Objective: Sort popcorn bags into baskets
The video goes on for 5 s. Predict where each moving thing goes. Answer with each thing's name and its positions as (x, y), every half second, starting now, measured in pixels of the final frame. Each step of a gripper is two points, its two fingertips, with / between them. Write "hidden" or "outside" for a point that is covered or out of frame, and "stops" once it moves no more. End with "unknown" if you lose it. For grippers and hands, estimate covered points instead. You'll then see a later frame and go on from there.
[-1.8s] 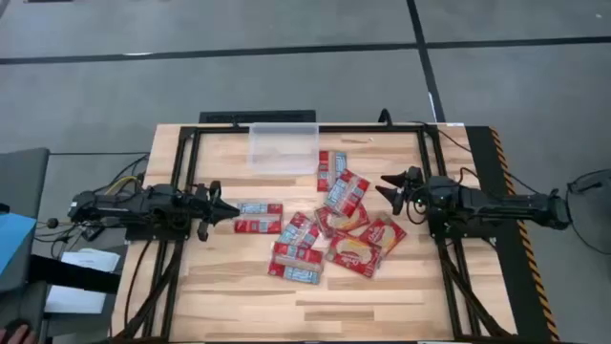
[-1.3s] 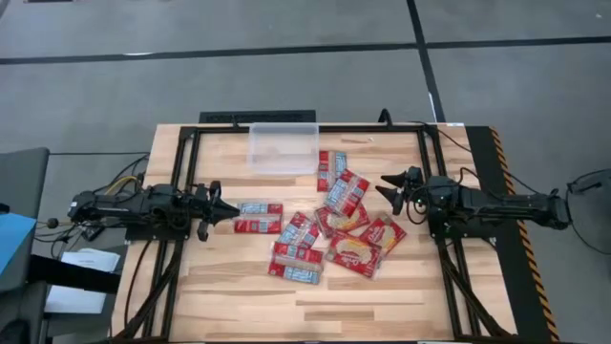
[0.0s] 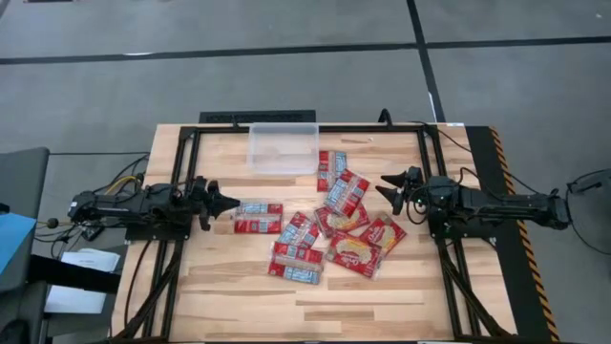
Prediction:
red popcorn bag: (258, 218) (258, 218) (258, 218) (258, 218) (258, 218) (258, 218) (259, 220) (260, 226) stops
robot's left gripper: (240, 201)/(239, 203) (231, 182)/(229, 183) (239, 176)/(237, 183) (238, 198)/(239, 207) (245, 193)/(246, 202) (249, 200)/(250, 211) (250, 211)/(249, 223) (250, 221)/(250, 224) (254, 214)/(254, 214) (255, 204)/(255, 204) (234, 199)/(236, 203)
robot's right gripper: (375, 187)/(381, 178) (376, 187)/(382, 173) (377, 178)/(382, 169) (376, 181)/(380, 176) (374, 189)/(378, 185) (375, 189)/(379, 184) (375, 189)/(379, 184) (375, 189)/(379, 184) (375, 189)/(379, 184) (370, 186)/(374, 178) (325, 204)/(329, 193)

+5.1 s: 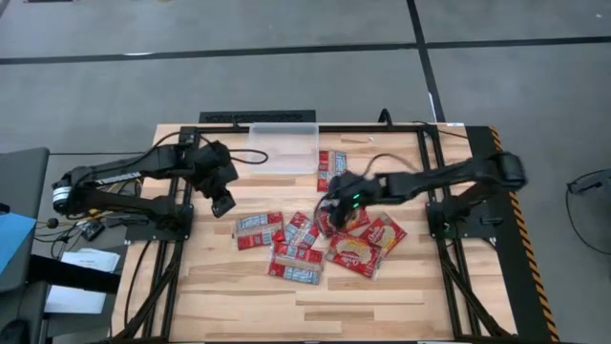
red popcorn bag: (260, 230) (260, 230) (260, 230) (260, 230) (259, 232) (264, 231) (267, 231) (267, 232) (267, 231) (267, 227) (269, 219)
robot's left gripper: (233, 199)/(235, 205) (240, 203)/(243, 211) (247, 202)/(250, 210) (249, 214)/(252, 221) (253, 219)/(254, 226) (256, 224)/(257, 230) (261, 224)/(262, 229) (262, 223)/(263, 228) (263, 222)/(264, 228) (264, 223)/(265, 225) (268, 216)/(268, 216)
robot's right gripper: (319, 210)/(323, 200) (272, 235)/(273, 234) (284, 242)/(284, 241) (285, 235)/(285, 234) (280, 244)/(280, 244) (280, 225)/(280, 225) (276, 223)/(277, 223) (285, 236)/(285, 236) (278, 237)/(279, 236) (277, 228)/(277, 228) (305, 195)/(305, 194)

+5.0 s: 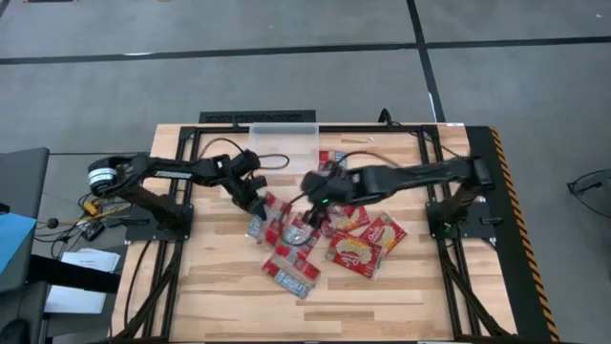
red popcorn bag: (269, 219) (279, 193) (288, 167) (298, 141) (297, 146) (303, 151) stops
robot's left gripper: (268, 216)/(268, 216) (280, 161)/(280, 161) (299, 152)/(299, 152) (296, 141)/(296, 141) (295, 147)/(295, 147) (299, 144)/(305, 146) (292, 144)/(297, 146) (299, 170)/(300, 170) (256, 227)/(258, 233) (255, 229)/(258, 234) (260, 232)/(266, 239)
robot's right gripper: (305, 195)/(305, 194) (330, 174)/(331, 173) (336, 182)/(337, 180) (337, 185)/(337, 184) (338, 182)/(338, 181) (337, 182)/(339, 180) (337, 182)/(338, 179) (359, 203)/(361, 202) (342, 236)/(343, 234) (315, 255)/(315, 254) (307, 256)/(308, 255)

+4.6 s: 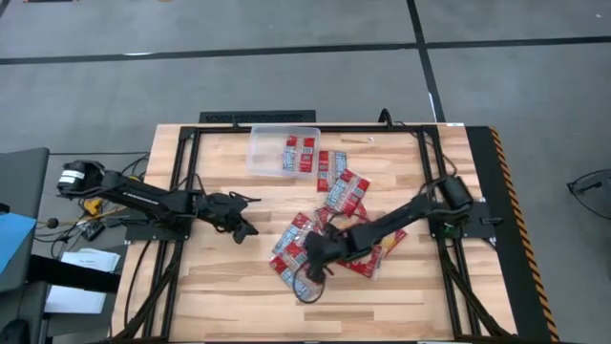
red popcorn bag: (297, 237) (296, 236) (295, 236) (282, 226) (279, 221) (278, 209) (274, 179) (269, 149) stops
robot's left gripper: (255, 227)/(259, 232) (263, 231)/(268, 239) (265, 230)/(271, 236) (265, 229)/(271, 235) (267, 227)/(270, 229) (274, 226)/(274, 226) (260, 169)/(260, 169) (259, 150)/(259, 150) (263, 151)/(263, 151) (262, 153)/(267, 153) (256, 144)/(266, 144)
robot's right gripper: (308, 257)/(308, 256) (309, 253)/(310, 252) (308, 248)/(309, 247) (291, 237)/(292, 236) (287, 232)/(287, 230) (303, 207)/(304, 206) (321, 182)/(322, 181) (320, 187)/(320, 187) (323, 189)/(324, 187) stops

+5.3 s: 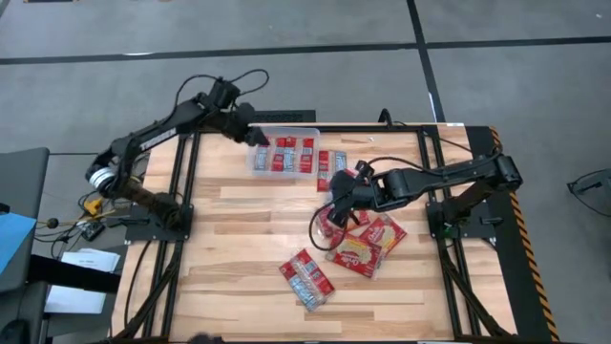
red popcorn bag: (306, 280) (306, 280) (304, 280) (295, 270) (289, 237) (289, 231) stops
robot's left gripper: (262, 141)/(270, 143) (260, 205)/(263, 212) (254, 237)/(256, 240) (249, 237)/(254, 243) (246, 225)/(253, 227) (249, 223)/(256, 224) (256, 220)/(263, 224) (268, 226)/(274, 230) stops
robot's right gripper: (332, 192)/(334, 189) (342, 243)/(343, 240) (313, 279)/(313, 278) (293, 262)/(293, 261) (284, 238)/(285, 237) (280, 224)/(280, 224) (298, 230)/(299, 229) (300, 231)/(301, 230) (299, 227)/(299, 226) (304, 230)/(305, 229) (296, 233)/(297, 232)

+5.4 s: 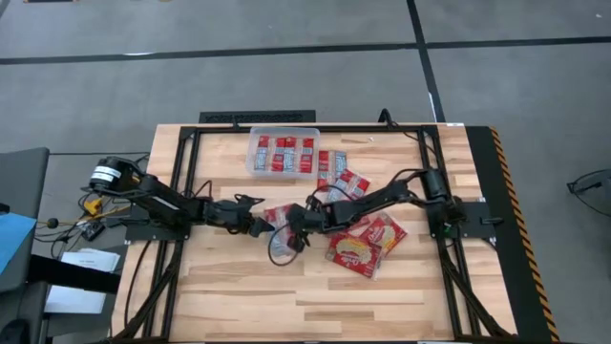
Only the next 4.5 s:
red popcorn bag: (284, 229) (284, 228) (284, 227) (284, 227) (281, 229) (274, 232) (280, 216) (286, 199) (290, 161) (297, 154)
robot's left gripper: (266, 227)/(273, 230) (263, 227)/(272, 225) (266, 224)/(277, 223) (266, 221)/(277, 220) (265, 220)/(277, 219) (266, 222)/(272, 222) (272, 220)/(272, 220) (275, 195)/(275, 195) (277, 145)/(277, 145) (292, 143)/(292, 143)
robot's right gripper: (290, 225)/(290, 225) (290, 221)/(290, 220) (296, 222)/(297, 221) (298, 224)/(299, 223) (283, 227)/(284, 226) (276, 227)/(277, 226) (285, 221)/(285, 220) (322, 181)/(323, 181) (342, 170)/(343, 169) (346, 179)/(347, 178)

